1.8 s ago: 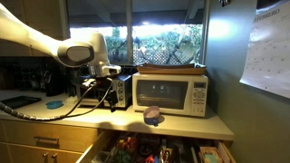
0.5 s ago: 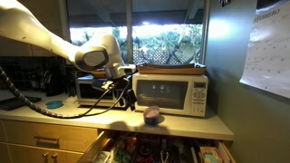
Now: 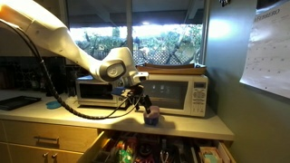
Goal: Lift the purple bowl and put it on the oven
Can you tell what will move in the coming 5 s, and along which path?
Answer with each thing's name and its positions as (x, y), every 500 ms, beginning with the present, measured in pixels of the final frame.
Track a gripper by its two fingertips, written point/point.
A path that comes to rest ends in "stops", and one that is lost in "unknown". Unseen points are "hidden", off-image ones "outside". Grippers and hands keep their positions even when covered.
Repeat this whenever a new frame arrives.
purple bowl: (152, 113) (152, 113) (152, 113) (152, 113) (152, 113) (152, 113) (152, 111) (149, 108) (137, 103) (126, 97) (116, 90)
gripper: (149, 113)/(139, 110) (154, 112)/(144, 109) (155, 113)/(149, 110) (157, 116)/(152, 113) (158, 117)/(154, 115) (157, 115)/(157, 115) (158, 113)/(158, 113) (158, 110)/(158, 110) (152, 105)/(152, 105) (137, 100)/(137, 99) (125, 93)/(124, 92)

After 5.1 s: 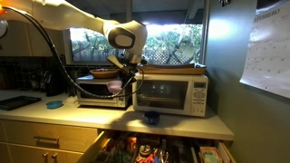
purple bowl: (115, 86) (116, 75) (116, 75) (99, 67) (88, 62) (87, 61) (80, 62) (74, 65) (72, 68) (72, 71) (77, 75)
gripper: (124, 89)/(123, 89) (125, 79)/(125, 78) (124, 78)/(124, 78) (108, 67)/(108, 67) (95, 60)/(95, 60) (96, 60)/(96, 60) (89, 61)/(89, 61) (78, 65)/(77, 65) (78, 67)/(78, 67) (79, 70)/(79, 70) (82, 73)/(82, 73)

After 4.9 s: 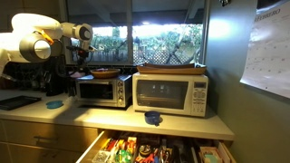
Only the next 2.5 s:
purple bowl: (77, 75) (80, 74) (83, 74) stops
gripper: (81, 73)/(81, 73) (85, 72)/(85, 72) (88, 74)/(88, 74) (88, 73)/(88, 73) (89, 73)/(88, 73) (90, 72)/(89, 71)

